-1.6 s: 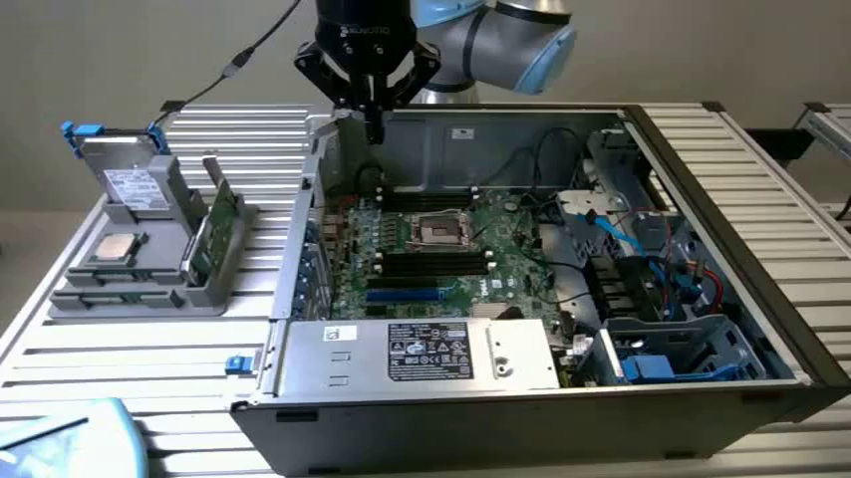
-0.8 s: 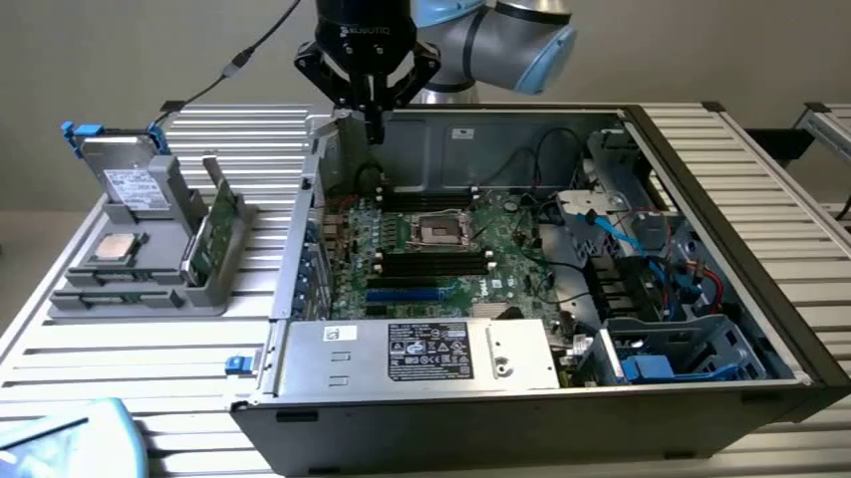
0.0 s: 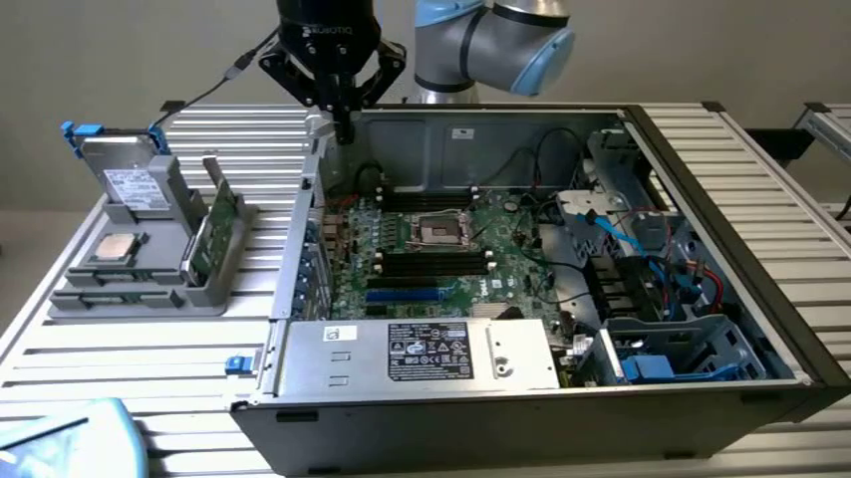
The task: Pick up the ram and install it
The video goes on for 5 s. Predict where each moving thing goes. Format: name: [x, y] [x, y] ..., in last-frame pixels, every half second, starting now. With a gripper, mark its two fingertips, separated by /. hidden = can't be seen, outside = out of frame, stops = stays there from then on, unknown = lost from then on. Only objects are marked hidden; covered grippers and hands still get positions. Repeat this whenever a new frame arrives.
gripper: [351, 139]/[350, 139] [328, 139]/[328, 139] [306, 139]/[305, 139] [283, 139]/[283, 139] [260, 139]/[260, 139] [237, 139]/[236, 139] [210, 142]/[210, 142] [186, 146]/[185, 146] [164, 151]/[164, 151] [142, 156]/[142, 156] [120, 161]/[120, 161]

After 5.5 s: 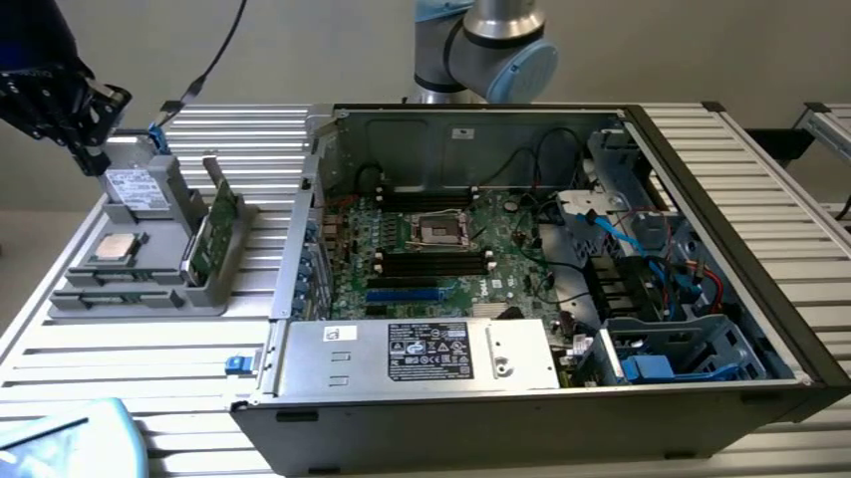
gripper: [100, 167]/[99, 167] [86, 177]/[85, 177] [76, 189]/[76, 189] [77, 195]/[77, 195] [81, 201]/[80, 201] [83, 204]/[83, 204] [85, 208]/[84, 208] stops

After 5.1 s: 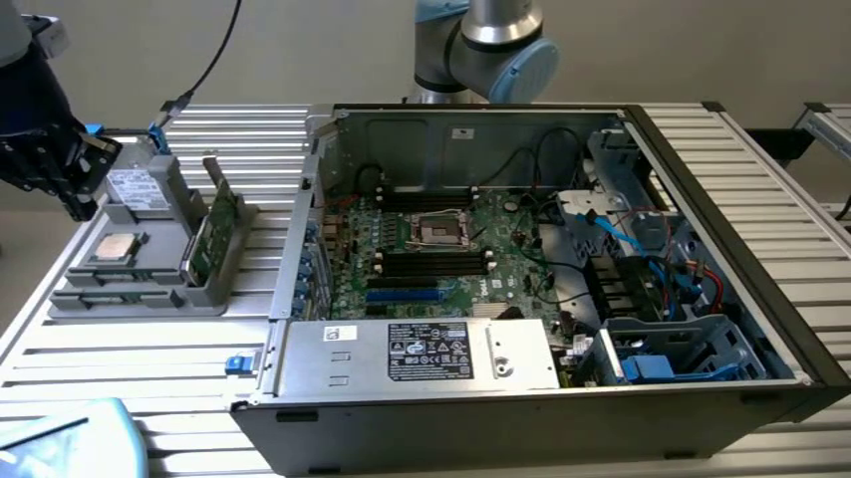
gripper: [86, 213]/[85, 213] [87, 218]/[87, 218] [89, 223]/[89, 223] [90, 226]/[89, 226] [89, 227]/[88, 227] [88, 228]/[88, 228] stops

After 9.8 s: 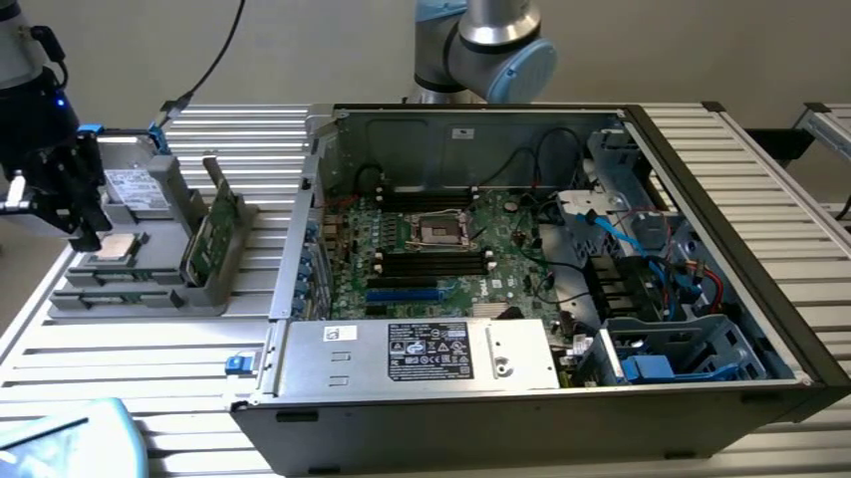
gripper: [98, 233]/[91, 246] [98, 236]/[88, 253] [97, 241]/[87, 259] [100, 248]/[91, 265] [103, 254]/[95, 272] [107, 260]/[99, 278] [111, 264]/[103, 282] [114, 268]/[108, 286] [118, 273]/[111, 291] [121, 278]/[115, 296] [125, 282]/[119, 300]

